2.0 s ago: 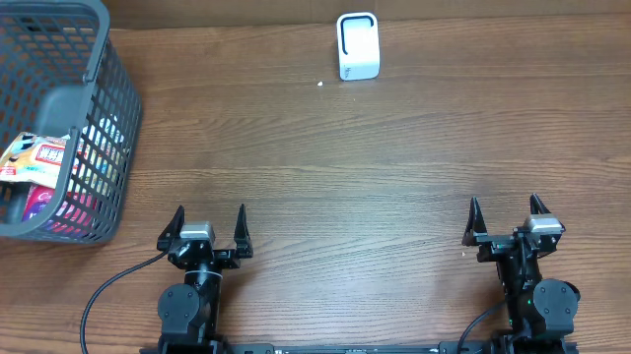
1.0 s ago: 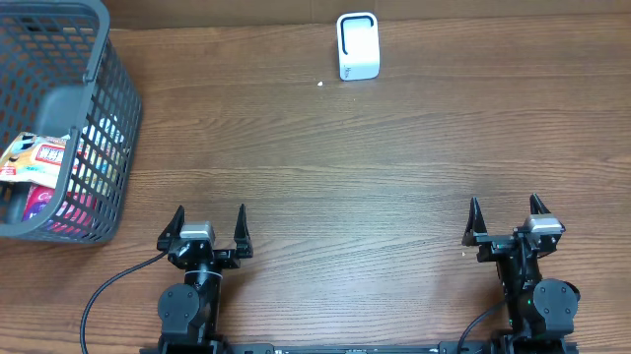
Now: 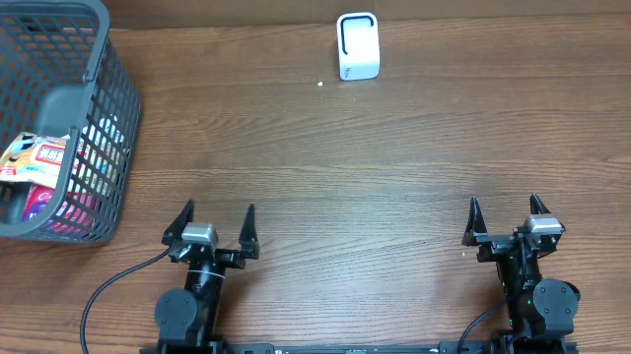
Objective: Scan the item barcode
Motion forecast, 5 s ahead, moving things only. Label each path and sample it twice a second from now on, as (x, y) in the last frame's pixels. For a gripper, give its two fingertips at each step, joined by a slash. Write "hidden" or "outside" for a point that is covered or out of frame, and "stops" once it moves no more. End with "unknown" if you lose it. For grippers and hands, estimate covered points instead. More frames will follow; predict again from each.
robot's left gripper: (194, 203)/(246, 205) (181, 188)/(246, 206) (155, 143)/(225, 158) (41, 102)/(113, 81) outside outside (13, 182)/(36, 135) (23, 182)/(46, 138) (25, 186)/(49, 143) (48, 190)/(63, 164) (55, 174)/(55, 174)

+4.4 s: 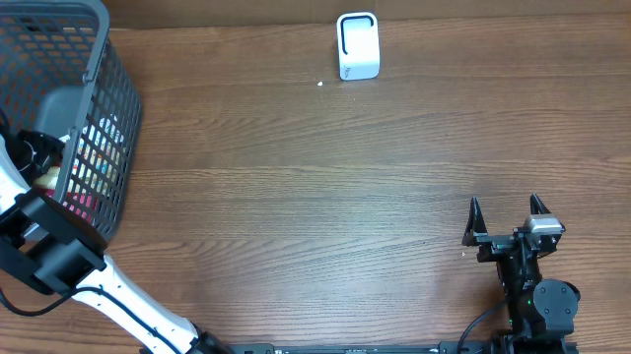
yellow snack bag: (65, 161) (63, 158) (60, 156) (59, 154) (62, 154) (69, 155) (69, 153) (72, 150) (36, 99) (153, 57) (303, 111)
robot's left gripper: (46, 194)/(65, 161) (56, 175)/(56, 174) (0, 131)/(0, 131) outside/(12, 104) (33, 182)/(57, 138) (66, 179)/(91, 140) (83, 164)/(85, 160) (78, 163)/(79, 162) (7, 97)/(8, 97) (114, 16)/(114, 16) (314, 98)/(314, 98)

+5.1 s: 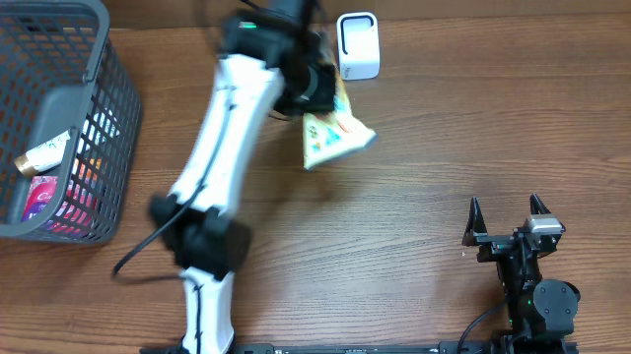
yellow snack bag: (333, 126) (349, 150) (362, 169) (361, 170) (361, 171) (366, 179) stops
robot's left gripper: (330, 114)/(330, 114) (353, 168)/(355, 168) (341, 139)/(371, 138) (344, 136)/(345, 136) (339, 162)/(339, 162) (345, 135)/(345, 135) (364, 171)/(364, 171) (369, 144)/(369, 144) (273, 60)/(308, 52) (67, 58)/(118, 19) (8, 148)/(38, 96)

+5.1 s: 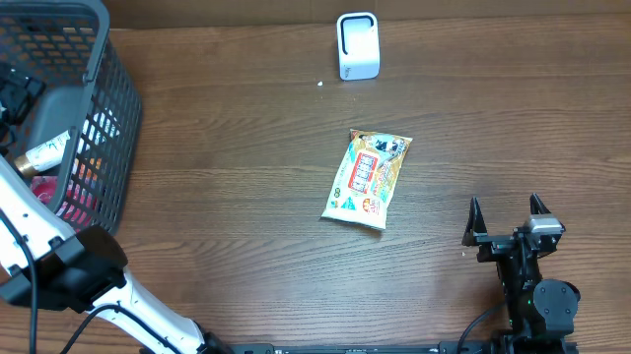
pink and purple pack: (59, 206) (59, 206) (59, 206) (59, 206) (49, 187) (35, 136) (98, 63) (276, 73) (386, 151) (405, 162) (411, 161)
robot's left gripper: (12, 150)/(41, 99) (36, 181)/(61, 136) (57, 210)/(83, 170) (64, 220)/(84, 193) (64, 198)/(65, 197) (15, 136)/(15, 136) (85, 31)/(85, 31) (307, 70)/(307, 70) (396, 143)/(397, 143) (402, 145)/(425, 145) (348, 87)/(393, 86)

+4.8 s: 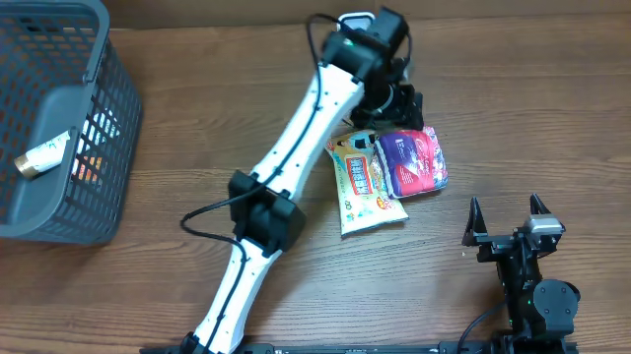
robot's left gripper: (383, 124)/(417, 124) (176, 44)/(238, 25) outside/(5, 75) (10, 161)/(26, 109) (57, 176)/(74, 136) (68, 170)/(87, 140) (76, 162)/(94, 138) (75, 164)/(95, 139) (65, 152)/(93, 119) (47, 172)/(84, 136) (39, 197)/(74, 158)

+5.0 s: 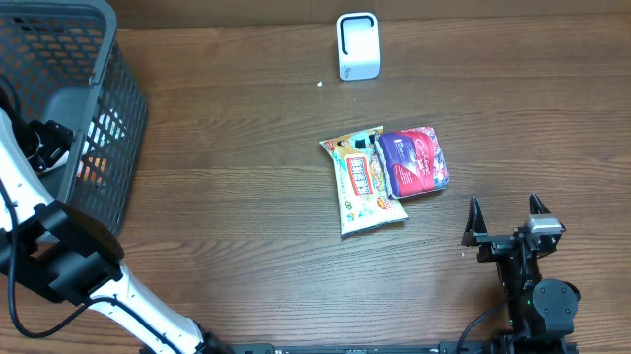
robot's left gripper: (39, 197)/(74, 158) (22, 168)/(51, 131) (32, 184)/(37, 178) (7, 234)/(7, 234) (10, 241)/(10, 241) (31, 237)/(31, 237) (32, 234)/(32, 234) (13, 222)/(13, 221) (23, 157)/(38, 129) (43, 168)/(64, 142) (68, 180)/(87, 158)

